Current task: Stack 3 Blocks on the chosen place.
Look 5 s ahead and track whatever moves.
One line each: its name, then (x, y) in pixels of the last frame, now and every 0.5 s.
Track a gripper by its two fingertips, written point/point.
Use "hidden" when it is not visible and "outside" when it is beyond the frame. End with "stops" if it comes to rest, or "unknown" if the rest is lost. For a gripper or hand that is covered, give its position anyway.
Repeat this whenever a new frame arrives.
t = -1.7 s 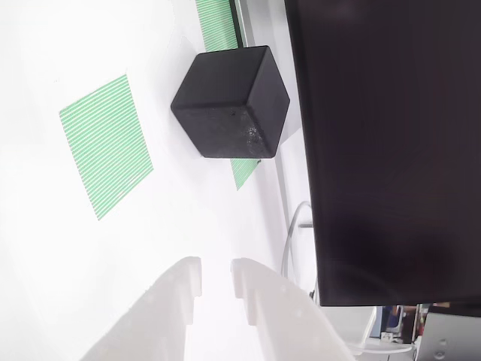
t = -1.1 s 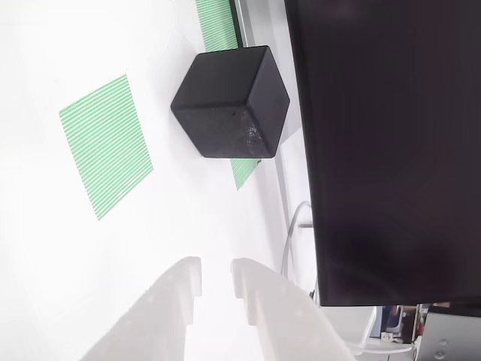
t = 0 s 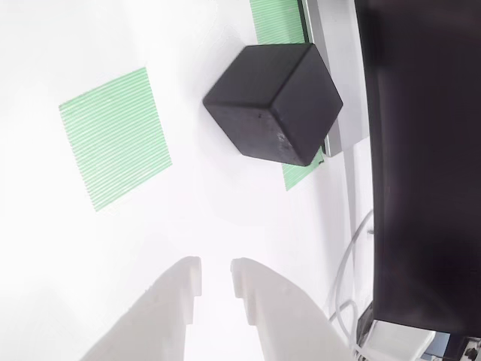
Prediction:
black cube with rounded edges: (274, 103) (279, 129) (285, 154) (283, 185) (280, 216) (283, 243) (277, 241) (288, 230) (295, 206) (282, 218) (292, 254)
white two-finger gripper: (198, 258)/(234, 259) (198, 257)/(293, 257) (198, 257)/(353, 255) (198, 256)/(378, 254) (197, 256)/(396, 255) (197, 256)/(402, 254) (197, 256)/(364, 252) (198, 256)/(359, 251) (198, 256)/(384, 253) (198, 256)/(436, 259) (196, 256)/(435, 260)

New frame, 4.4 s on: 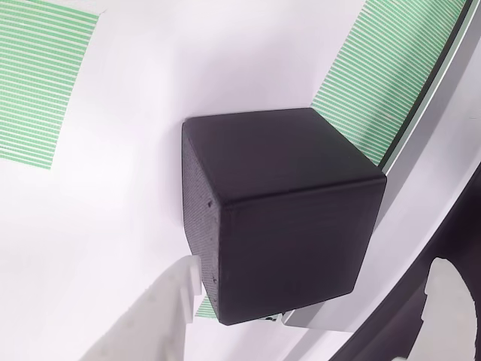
black cube with rounded edges: (280, 209) (292, 254) (292, 253) (292, 253) (292, 256) (292, 259) (292, 261) (293, 264) (274, 272) (192, 331) (44, 355)
white two-finger gripper: (198, 256)/(435, 259) (196, 256)/(440, 260) (195, 256)/(417, 257) (194, 256)/(398, 254) (194, 256)/(397, 254) (194, 256)/(396, 254) (194, 256)/(396, 254) (195, 256)/(396, 254) (198, 256)/(406, 255) (198, 257)/(431, 259) (198, 256)/(473, 266)

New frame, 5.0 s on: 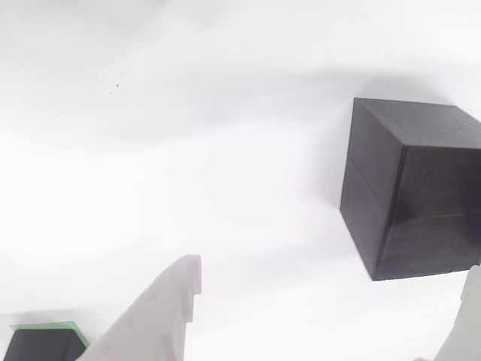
black cube with rounded edges: (44, 355) (8, 350) (10, 353) (13, 356) (71, 353) (224, 261) (260, 154) (282, 177) (273, 182) (277, 193) (178, 249)
black textured cube with seam: (421, 188) (373, 208) (341, 229) (309, 251) (296, 259) (296, 259) (296, 259) (296, 259) (296, 259) (303, 265) hidden
white two-finger gripper: (198, 256)/(473, 266) (198, 256)/(476, 269) (196, 256)/(449, 263) (193, 256)/(421, 257) (192, 256)/(410, 254) (192, 256)/(410, 254) (192, 256)/(410, 254) (192, 256)/(410, 254) (192, 256)/(410, 254) (198, 256)/(425, 258) (198, 256)/(427, 257)

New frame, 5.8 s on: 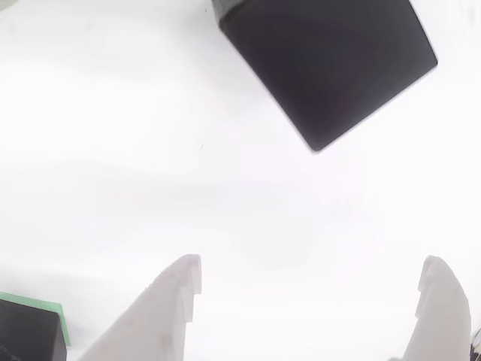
black cube with rounded edges: (21, 338) (6, 341) hidden hidden hidden (10, 320) (31, 302) (51, 173) (85, 40) hidden hidden
black textured cube with seam: hidden hidden hidden hidden hidden (4, 355) (22, 350) (49, 248) (93, 122) (154, 70) (217, 52)
smooth black cube: (323, 41) (309, 128) (297, 194) (303, 222) (292, 242) stops
white two-finger gripper: (198, 256)/(428, 256) (198, 256)/(428, 256) (198, 255)/(428, 256) (198, 255)/(423, 256) (193, 254)/(395, 252) stops

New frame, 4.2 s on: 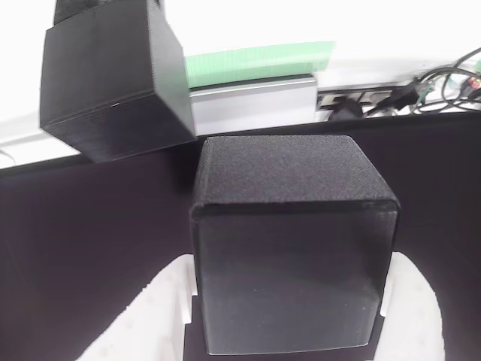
black cube with rounded edges: (105, 4) hidden hidden hidden hidden hidden hidden hidden hidden hidden (138, 211)
black textured cube with seam: (116, 81) (179, 63) (242, 45) (292, 30) (298, 65) (315, 86) (329, 44) (337, 11) hidden hidden (227, 209)
smooth black cube: (292, 243) (292, 243) (292, 243) (292, 244) (293, 255) (295, 262) (304, 211) (272, 107) (241, 53) (303, 157) (355, 238)
white two-finger gripper: (193, 255)/(394, 253) (193, 256)/(394, 253) (193, 256)/(394, 253) (193, 256)/(394, 253) (193, 256)/(393, 253) (196, 256)/(393, 253) (197, 257)/(419, 257) (198, 258)/(357, 260) (199, 258)/(237, 259) stops

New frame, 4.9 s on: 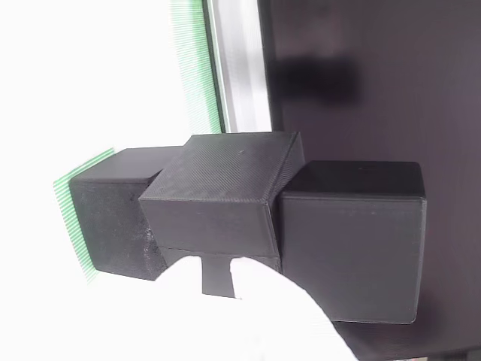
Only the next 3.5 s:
black cube with rounded edges: (135, 214) (147, 200) (154, 192) (154, 193) (153, 190) (151, 180) (149, 171) (147, 165)
black textured cube with seam: (224, 212) (237, 199) (245, 192) (246, 193) (245, 189) (243, 179) (242, 169) (240, 163)
smooth black cube: (352, 241) (368, 228) (378, 221) (378, 222) (378, 218) (378, 207) (377, 197) (377, 190)

